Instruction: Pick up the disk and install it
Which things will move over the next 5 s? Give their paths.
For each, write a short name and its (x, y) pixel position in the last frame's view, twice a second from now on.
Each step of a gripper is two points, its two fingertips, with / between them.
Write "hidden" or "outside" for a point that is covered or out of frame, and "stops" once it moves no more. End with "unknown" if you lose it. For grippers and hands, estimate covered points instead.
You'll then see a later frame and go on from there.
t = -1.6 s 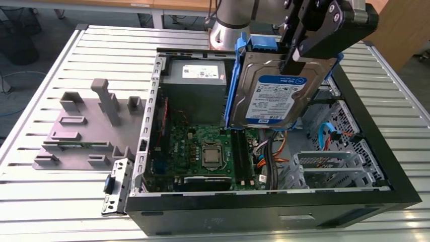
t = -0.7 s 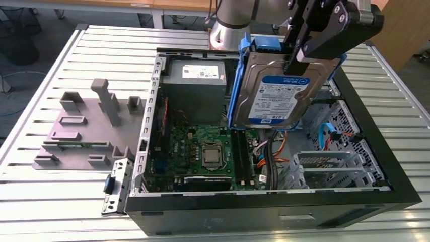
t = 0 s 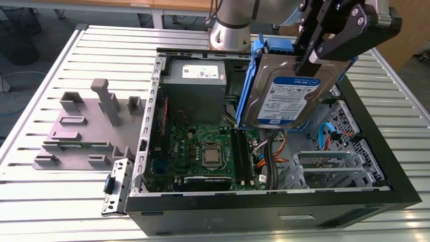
hard disk in blue caddy: (290, 87) (298, 88) (303, 88) (304, 89) (304, 89) (306, 90) (309, 94) (311, 100) (314, 103) (318, 104) (324, 108)
black robot gripper: (305, 75)/(302, 66) (313, 75)/(310, 67) (319, 76)/(315, 67) (320, 77)/(316, 68) (320, 77)/(316, 68) (322, 78)/(318, 70) (325, 84)/(321, 75) (328, 90)/(324, 80) (331, 93)/(327, 84) (335, 95)/(331, 86) (341, 100)/(337, 90)

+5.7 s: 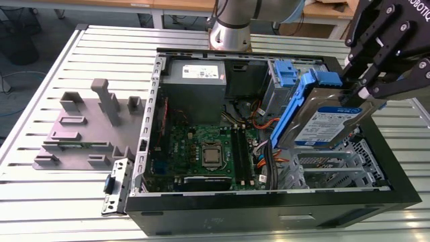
hard disk in blue caddy: (331, 113) (334, 117) (339, 122) (344, 124) (351, 125) (358, 127) (363, 129) (362, 130) (362, 131) stops
black robot gripper: (349, 106)/(345, 96) (353, 111)/(349, 101) (358, 116)/(354, 106) (365, 118)/(361, 109) (374, 120)/(369, 110) (382, 122)/(378, 112) (389, 124)/(384, 114) (389, 125)/(384, 115) (389, 126)/(384, 117) (389, 128)/(384, 118) (387, 130)/(383, 120)

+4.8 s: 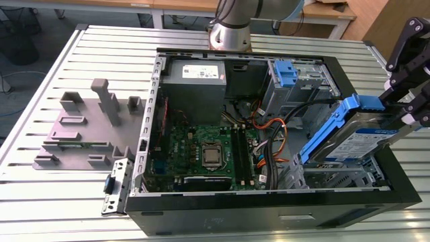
hard disk in blue caddy: (361, 132) (359, 135) (356, 138) (353, 141) (350, 143) (347, 146) (344, 148) (342, 151) (339, 153) (336, 155) (334, 158)
black robot gripper: (389, 128)/(384, 119) (385, 132)/(381, 122) (381, 135)/(377, 125) (377, 138)/(373, 129) (373, 141)/(369, 132) (369, 144)/(365, 135) (365, 147)/(362, 138) (362, 149)/(358, 141) (358, 152)/(354, 143) (354, 155)/(350, 146) (350, 157)/(346, 149)

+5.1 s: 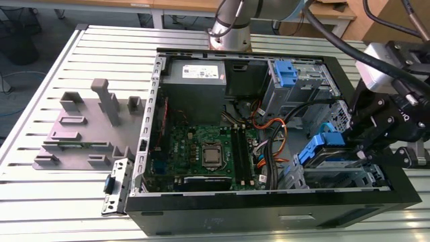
hard disk in blue caddy: (333, 158) (331, 160) (330, 161) (330, 161) (330, 161) (328, 163) (321, 170) stops
black robot gripper: (349, 158)/(345, 149) (345, 160)/(342, 152) (343, 162)/(341, 153) (344, 163)/(341, 154) (344, 164)/(341, 154) (344, 165)/(340, 152) (345, 168)/(337, 142) (343, 168)/(335, 141) (341, 167)/(333, 141) stops

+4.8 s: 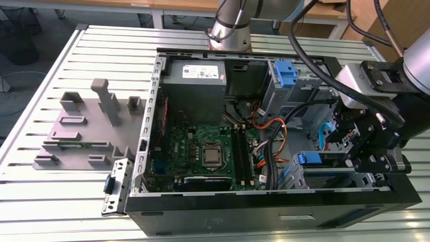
black robot gripper: (338, 165)/(331, 140) (338, 165)/(331, 140) (339, 164)/(332, 139) (342, 162)/(334, 137) (345, 160)/(336, 136) (348, 157)/(339, 134) (346, 155)/(337, 132) (344, 153)/(336, 130) (343, 151)/(335, 128) (341, 150)/(334, 127) (339, 149)/(333, 130)

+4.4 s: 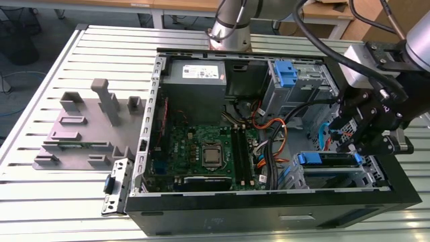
black robot gripper: (341, 150)/(334, 126) (340, 149)/(333, 129) (338, 148)/(333, 132) (337, 147)/(333, 134) (335, 144)/(333, 138) (335, 144)/(334, 140) (337, 146)/(336, 142) (338, 148)/(336, 144) (337, 151)/(336, 147) stops

